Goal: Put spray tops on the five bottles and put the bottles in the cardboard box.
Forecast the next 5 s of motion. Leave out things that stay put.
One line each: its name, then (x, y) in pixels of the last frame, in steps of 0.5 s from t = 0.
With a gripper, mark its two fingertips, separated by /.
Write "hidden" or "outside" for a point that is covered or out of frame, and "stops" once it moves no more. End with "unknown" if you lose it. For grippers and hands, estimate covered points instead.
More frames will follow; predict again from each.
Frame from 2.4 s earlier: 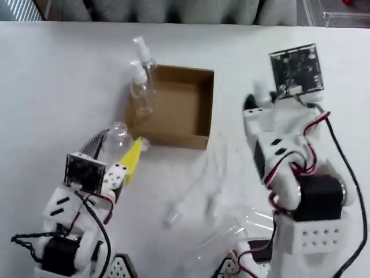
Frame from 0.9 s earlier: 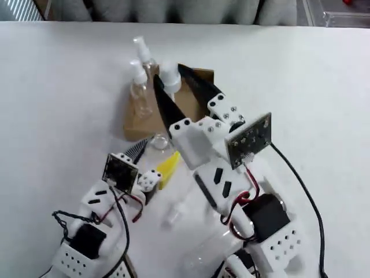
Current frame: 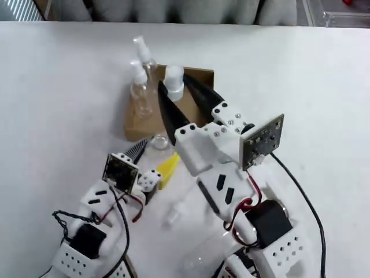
clear plastic bottle: (155, 158) (153, 157) (152, 156) (151, 156) (151, 156) (151, 156) (150, 156) (146, 155) (143, 153) (130, 137) (107, 104)
white spray top: (174, 83) (169, 90) (164, 100) (160, 117) (158, 127) (158, 126) (156, 126) (152, 125) (149, 123) (133, 106) (101, 70)
left gripper: (148, 138)/(178, 152) (146, 138)/(176, 152) (145, 137)/(174, 151) (146, 136)/(173, 151) (145, 136)/(173, 151) (145, 136)/(173, 150) (144, 135)/(173, 148) (140, 133)/(172, 142) (137, 132)/(169, 140) (121, 117)/(156, 121) (94, 81)/(132, 83)
right gripper: (160, 81)/(183, 74) (155, 88)/(177, 81) (151, 100)/(172, 92) (148, 116)/(167, 106) (148, 119)/(162, 109) (150, 111)/(158, 107) (157, 107)/(162, 106) (193, 108)/(198, 108) (243, 129)/(248, 129) (268, 146)/(273, 147) (270, 149)/(275, 151)

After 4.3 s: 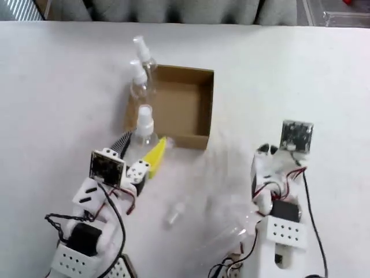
clear plastic bottle: (139, 151) (117, 117) (106, 88) (119, 88) (127, 96) (130, 100) (132, 102) (133, 104) (134, 107) (135, 110) (137, 114)
white spray top: (145, 120) (114, 85) (99, 54) (109, 56) (120, 66) (124, 71) (127, 73) (128, 75) (129, 79) (129, 82) (132, 92)
left gripper: (131, 131)/(165, 137) (105, 95)/(142, 99) (92, 65)/(128, 68) (106, 69)/(138, 67) (116, 78)/(145, 79) (120, 82)/(148, 82) (122, 85)/(149, 85) (124, 87)/(151, 87) (124, 90)/(151, 90) (124, 93)/(152, 94) (126, 95)/(156, 97)

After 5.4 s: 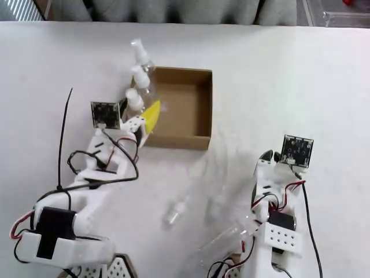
left gripper: (127, 97)/(160, 100) (125, 97)/(159, 101) (123, 98)/(158, 101) (121, 111)/(156, 116) (118, 132)/(153, 138) (116, 155)/(146, 161) (114, 163)/(123, 167) (116, 168)/(124, 171) (111, 171)/(118, 173) (106, 167)/(113, 169) (100, 164)/(108, 165)
right gripper: (272, 150)/(276, 152) (272, 150)/(276, 152) (272, 150)/(276, 152) (272, 150)/(276, 152) (272, 150)/(276, 152) (272, 150)/(276, 152) (272, 150)/(276, 152) (273, 152)/(279, 153) (253, 153)/(258, 152) (231, 185)/(231, 182) (209, 217)/(204, 211)

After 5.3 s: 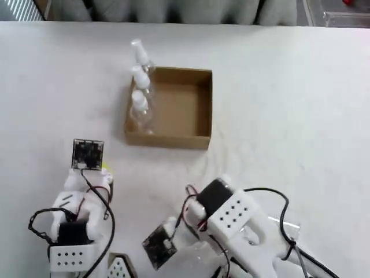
clear plastic bottle: (212, 248) (210, 249) (210, 249) (210, 246) (211, 247) (212, 247) (212, 247) (212, 247) (213, 247) (213, 245) (213, 236)
left gripper: (97, 162)/(105, 163) (97, 160)/(105, 161) (97, 160)/(105, 161) (97, 160)/(105, 161) (97, 160)/(105, 161) (94, 160)/(102, 161) (110, 171)/(117, 176) (155, 199)/(160, 215) (200, 227)/(204, 253) (216, 234)/(221, 262) (210, 227)/(215, 255)
right gripper: (195, 236)/(188, 229) (202, 258)/(188, 246) (195, 252)/(184, 235) (211, 206)/(207, 188) (247, 186)/(253, 174) (258, 176)/(267, 167) (260, 171)/(271, 164) outside outside outside outside

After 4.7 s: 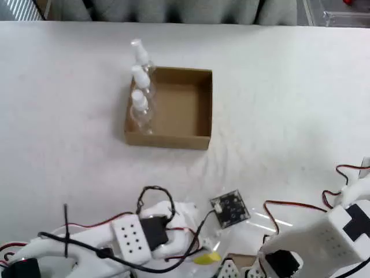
clear plastic bottle: (213, 243) (213, 232) (215, 220) (213, 197) (217, 188) (220, 183) (223, 182) stops
white spray top: (216, 203) (213, 200) (208, 197) hidden hidden hidden (191, 191) stops
left gripper: (215, 231)/(220, 258) (207, 224)/(212, 252) (207, 211)/(215, 238) (203, 178)/(219, 198) (206, 172)/(222, 191) (206, 170)/(228, 196) (164, 156)/(197, 175) (125, 156)/(162, 167) (92, 168)/(132, 173) (95, 169)/(133, 173) (95, 169)/(133, 174)
right gripper: outside outside outside outside outside outside (339, 175)/(356, 165) (315, 173)/(332, 160) (275, 169)/(292, 151) (231, 180)/(249, 161) (212, 185)/(230, 166)

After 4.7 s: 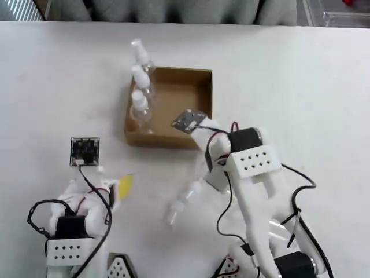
clear plastic bottle: (224, 180) (223, 180) (221, 179) (228, 178) (267, 175) (307, 172) (320, 170) (325, 170) (328, 170) (318, 174) (312, 177)
left gripper: (95, 169)/(133, 174) (95, 169)/(133, 174) (95, 170)/(133, 175) (95, 170)/(133, 175) (95, 170)/(133, 175) (95, 170)/(133, 175) (95, 170)/(133, 175) (95, 170)/(133, 175) (98, 169)/(136, 175) (113, 165)/(150, 178) (139, 168)/(173, 190)
right gripper: (213, 184)/(231, 165) (212, 186)/(229, 167) (210, 187)/(227, 168) (217, 187)/(234, 169) (257, 182)/(275, 168) (297, 178)/(317, 166) (308, 176)/(329, 166) (313, 176)/(334, 165) (315, 176)/(337, 167) (307, 180)/(329, 179) (302, 183)/(324, 187)

